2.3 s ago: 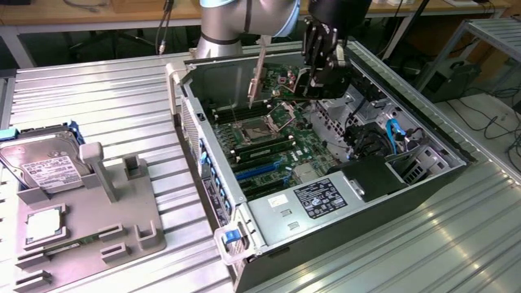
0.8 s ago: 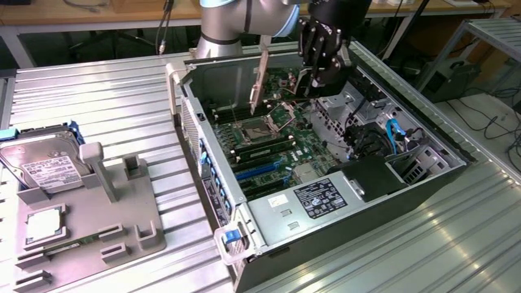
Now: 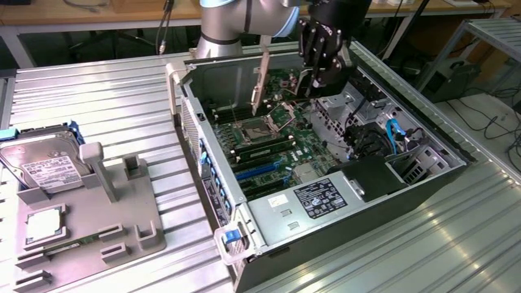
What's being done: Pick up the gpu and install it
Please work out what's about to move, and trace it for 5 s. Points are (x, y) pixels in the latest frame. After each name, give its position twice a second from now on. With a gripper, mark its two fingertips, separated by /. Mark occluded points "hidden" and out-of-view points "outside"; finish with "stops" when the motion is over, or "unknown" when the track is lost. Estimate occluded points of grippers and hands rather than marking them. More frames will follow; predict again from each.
graphics card with metal bracket: (300, 85) (300, 86) (301, 87) (301, 88) (301, 88) (301, 88) (299, 89) (297, 90) (296, 91) (294, 91) (289, 95)
gripper: (307, 88)/(311, 95) (307, 89)/(311, 95) (306, 89)/(311, 96) (306, 89)/(311, 96) (306, 89)/(311, 96) (306, 89)/(311, 96) (303, 90)/(308, 97) (301, 93)/(306, 100) (300, 94)/(305, 101) (299, 94)/(303, 101) (296, 98)/(301, 105)

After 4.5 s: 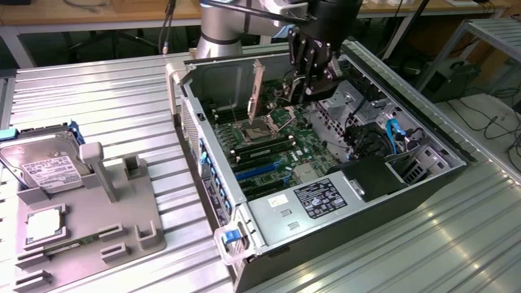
graphics card with metal bracket: (294, 91) (289, 95) (284, 99) (281, 103) (276, 108) (272, 113) (270, 118) (269, 122) (268, 126) (267, 129) (267, 131)
gripper: (299, 94)/(303, 101) (296, 98)/(301, 105) (288, 104)/(292, 111) (287, 107)/(292, 114) (284, 111)/(289, 117) (279, 115)/(283, 122) (277, 119)/(281, 126) (275, 123)/(280, 129) (275, 126)/(279, 133) (273, 129)/(277, 136) (272, 132)/(276, 139)

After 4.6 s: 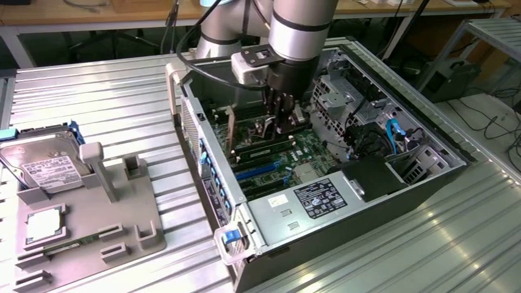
graphics card with metal bracket: (267, 129) (267, 132) (266, 134) (266, 136) (265, 139) (265, 141) (264, 143) (263, 145) (263, 147) stops
gripper: (273, 130)/(277, 137) (272, 133)/(276, 140) (273, 134)/(277, 141) (272, 136)/(276, 143) (272, 139)/(276, 146) (272, 141)/(276, 148) (271, 143)/(275, 150) (271, 146)/(275, 153) stops

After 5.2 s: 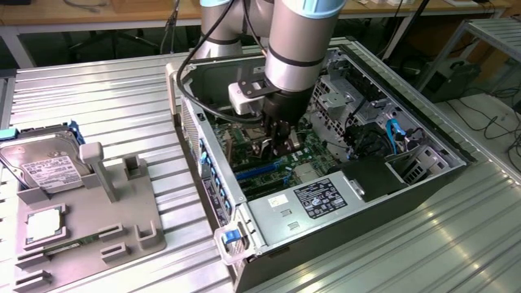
graphics card with metal bracket: (261, 151) (260, 153) (259, 155) (258, 157) (257, 158) (257, 159) (256, 159) stops
gripper: (270, 150)/(274, 157) (268, 150)/(272, 158) (268, 153)/(272, 160) (267, 155)/(271, 162) (266, 156)/(270, 163) (266, 156)/(270, 163) (265, 157)/(269, 164) stops

